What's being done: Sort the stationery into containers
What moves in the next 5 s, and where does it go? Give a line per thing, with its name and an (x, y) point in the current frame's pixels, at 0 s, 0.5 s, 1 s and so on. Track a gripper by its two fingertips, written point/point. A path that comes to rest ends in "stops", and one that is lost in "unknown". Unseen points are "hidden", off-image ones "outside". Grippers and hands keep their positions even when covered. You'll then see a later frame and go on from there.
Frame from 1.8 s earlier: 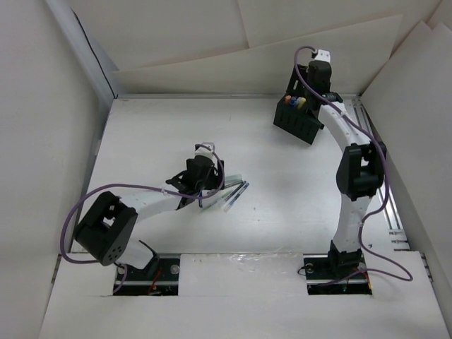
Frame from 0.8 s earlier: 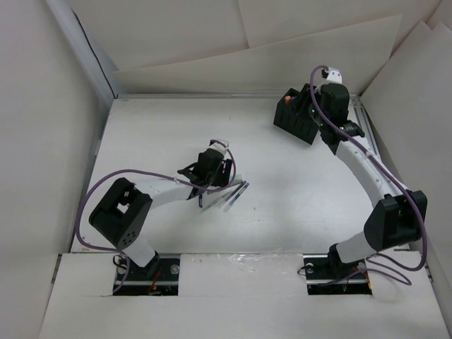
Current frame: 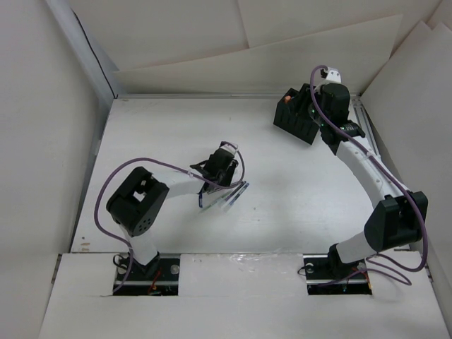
pale green highlighter: hidden hidden (233, 161) (234, 162) hidden hidden (285, 92) (299, 86) (301, 84) (301, 85) (299, 91)
robot's left gripper: (217, 176)/(227, 180) (218, 175)/(224, 177) (223, 166)/(228, 168) (230, 168)/(235, 170) (232, 167)/(237, 169) (225, 161)/(245, 167) (208, 161)/(228, 162) (195, 167)/(213, 165) (193, 171)/(210, 168) stops
robot's right gripper: (288, 102)/(297, 104) (277, 105)/(291, 107) (257, 132)/(268, 133) (235, 154)/(244, 155) (236, 155)/(237, 155) (238, 151)/(239, 151) (292, 80)/(293, 81) (307, 75)/(308, 76) (308, 71)/(310, 72) (309, 67)/(311, 67) (297, 84)/(299, 84)

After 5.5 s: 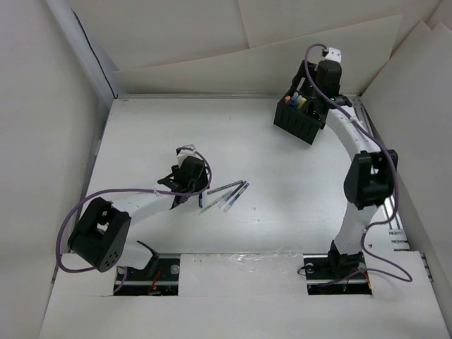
pen with blue cap: (201, 193) (201, 193) (202, 193) (203, 177) (218, 167) (225, 170) (255, 149) (295, 118) (317, 107) (320, 110) (317, 115)
robot's left gripper: (190, 183)/(204, 181) (192, 193)/(200, 192) (200, 193)/(203, 192) (198, 186)/(200, 186) (219, 169)/(221, 169) (225, 170)/(226, 170) (222, 170)/(231, 171) (216, 171)/(226, 172) (206, 182)/(221, 183) (203, 188)/(218, 189) (208, 187)/(220, 189)
robot's right gripper: (294, 79)/(312, 84) (284, 95)/(300, 99) (268, 103)/(285, 106) (259, 118)/(262, 118) (229, 146)/(241, 143) (226, 150)/(229, 150) (229, 146)/(229, 146) (302, 99)/(303, 99) (342, 78)/(343, 78) (327, 84)/(339, 90) (327, 77)/(340, 84)

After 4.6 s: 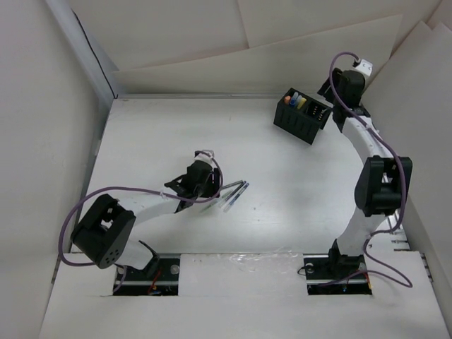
grey pen: (225, 187) (225, 187) (225, 187) hidden hidden (228, 166) (230, 172) (230, 172) (241, 161) (277, 127) (314, 108)
robot's left gripper: (204, 186)/(218, 188) (211, 186)/(222, 189) (214, 185)/(223, 187) (218, 185)/(223, 186) (218, 185)/(220, 185) (225, 173)/(227, 173) (228, 176)/(230, 177) (228, 177)/(231, 178) (224, 172)/(234, 174) (214, 183)/(229, 185) (202, 193)/(218, 194)
robot's right gripper: (325, 85)/(338, 91) (321, 80)/(333, 86) (307, 90)/(320, 96) (300, 97)/(311, 101) (255, 132)/(264, 133) (235, 149)/(248, 149) (230, 155)/(234, 155) (229, 155)/(230, 155) (233, 151)/(233, 151) (301, 94)/(302, 94) (343, 78)/(344, 79)

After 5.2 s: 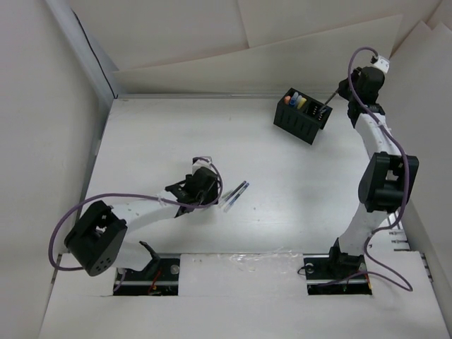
grey pen: (328, 101) (318, 108) (316, 112) (316, 112) (316, 112) (316, 112) hidden (316, 112) stops
clear green pen: (215, 202) (215, 202) (215, 202) (215, 203) (213, 205) (213, 201) (227, 175) (232, 173) (235, 170) (265, 144) (323, 98)
robot's left gripper: (202, 195)/(215, 196) (201, 199)/(212, 200) (205, 197)/(216, 197) (207, 204)/(217, 205) (209, 208)/(214, 208) (208, 204)/(211, 204) (227, 178)/(229, 178) (232, 173)/(235, 174) (232, 174)/(235, 175) (226, 174)/(236, 175) (222, 187)/(232, 189)
robot's right gripper: (341, 83)/(342, 83) (319, 86)/(330, 91) (316, 87)/(328, 92) (315, 88)/(328, 94) (315, 90)/(327, 96) (295, 99)/(304, 103) (239, 144)/(250, 143) (232, 155)/(238, 154) (230, 155)/(231, 154) (263, 117)/(264, 117) (341, 75)/(342, 76)

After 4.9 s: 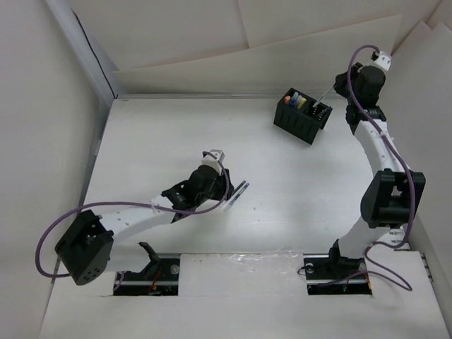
clear green pen: (323, 97) (321, 109) (321, 112) (321, 112) hidden hidden (321, 112) stops
dark pen with clear cap: (232, 194) (232, 194) (232, 194) (230, 192) (227, 182) (228, 172) (234, 160) (262, 138) (309, 114) hidden hidden
robot's left gripper: (223, 186)/(233, 187) (220, 191)/(230, 193) (220, 196)/(227, 197) (222, 198)/(227, 199) (222, 192)/(224, 193) (227, 176)/(230, 177) (227, 177)/(230, 178) (223, 184)/(234, 187) (224, 194)/(234, 197) (222, 199)/(234, 203) (240, 201)/(246, 204)
robot's right gripper: (338, 77)/(339, 77) (334, 90)/(335, 90) (325, 86)/(339, 93) (320, 88)/(334, 95) (266, 115)/(279, 116) (224, 162)/(234, 160) (225, 158)/(226, 158) (273, 109)/(274, 109) (328, 86)/(329, 87) (317, 94)/(335, 101) (311, 89)/(327, 96)

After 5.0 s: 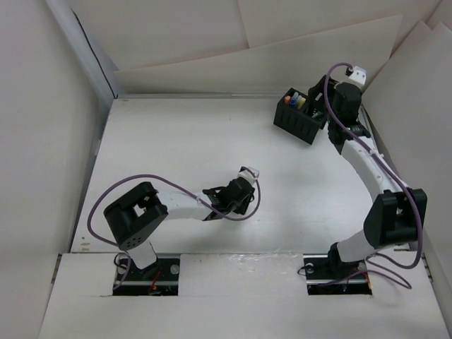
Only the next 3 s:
blue pen with clear cap: hidden hidden (239, 184) (240, 184) (242, 183) (308, 104) (323, 106)
robot's left gripper: (240, 201)/(246, 204) (239, 201)/(241, 201) (238, 185)/(240, 186) (238, 187)/(240, 188) (233, 185)/(243, 188) (219, 183)/(243, 189) (217, 185)/(241, 192)
robot's right gripper: (311, 89)/(327, 96) (290, 127)/(298, 129) (246, 164)/(259, 163) (239, 167)/(243, 167) (241, 163)/(241, 163) (316, 86)/(316, 87) (340, 88)/(341, 88)

